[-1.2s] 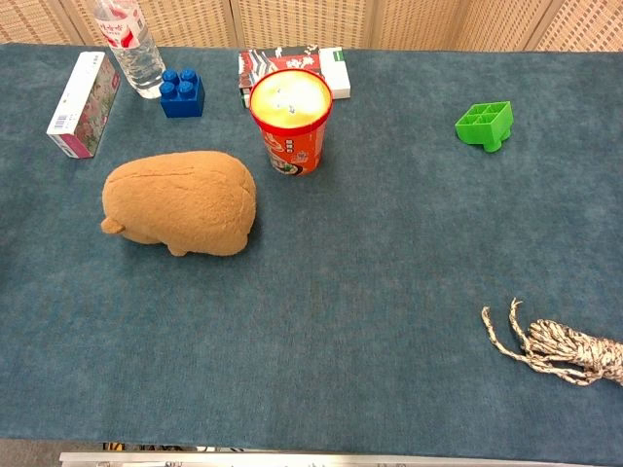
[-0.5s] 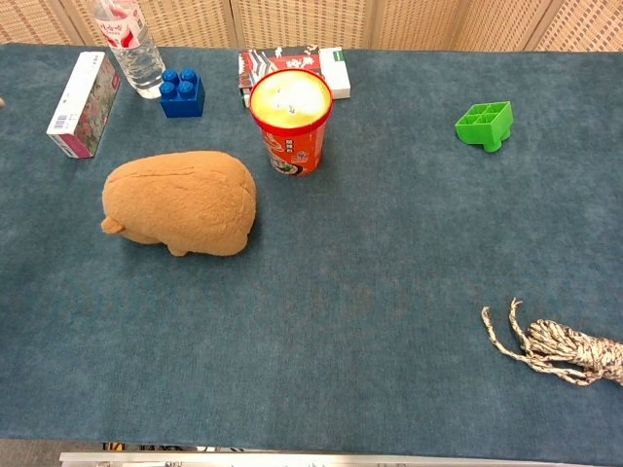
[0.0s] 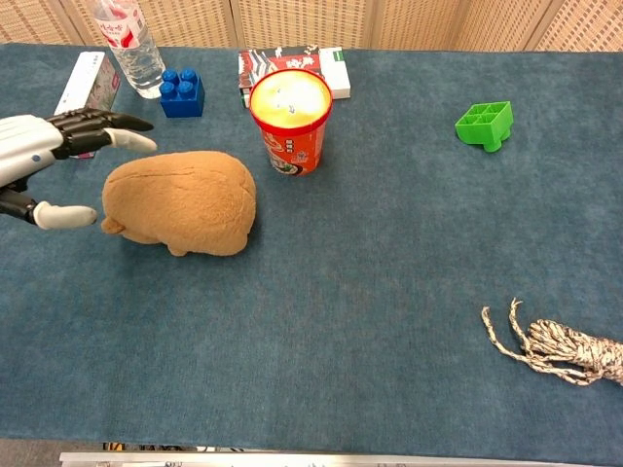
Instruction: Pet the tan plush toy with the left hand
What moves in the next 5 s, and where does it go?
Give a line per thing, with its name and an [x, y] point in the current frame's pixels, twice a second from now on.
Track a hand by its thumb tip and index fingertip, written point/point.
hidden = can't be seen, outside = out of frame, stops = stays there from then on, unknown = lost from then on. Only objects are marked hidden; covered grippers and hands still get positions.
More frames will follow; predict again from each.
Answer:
tan plush toy: [180, 202] [180, 202] [180, 202] [180, 207] [172, 206] [177, 205] [175, 199] [167, 193] [180, 202] [181, 202] [178, 198]
white and black robot hand: [93, 215]/[154, 146] [172, 220]/[229, 164] [223, 223]/[266, 176] [226, 249]/[267, 197] [210, 253]/[254, 196] [228, 262]/[272, 202] [227, 253]/[265, 193] [216, 222]/[249, 162] [218, 233]/[253, 174] [229, 270]/[270, 205] [235, 249]/[267, 189]

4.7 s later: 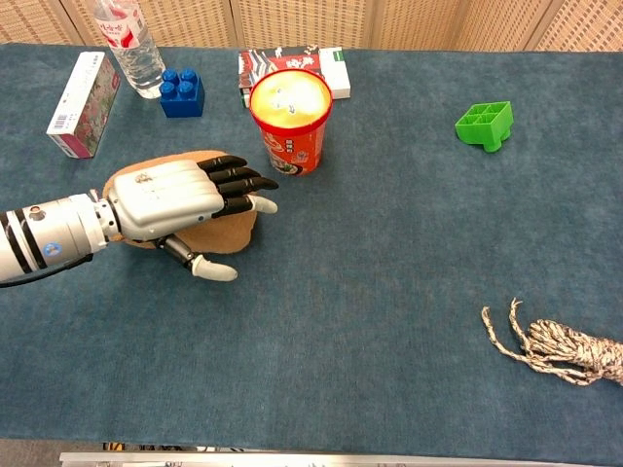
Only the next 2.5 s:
white and black robot hand: [235, 274]/[275, 209] [235, 233]/[261, 176] [231, 266]/[262, 204] [224, 233]/[251, 176] [146, 170]/[176, 107] outside

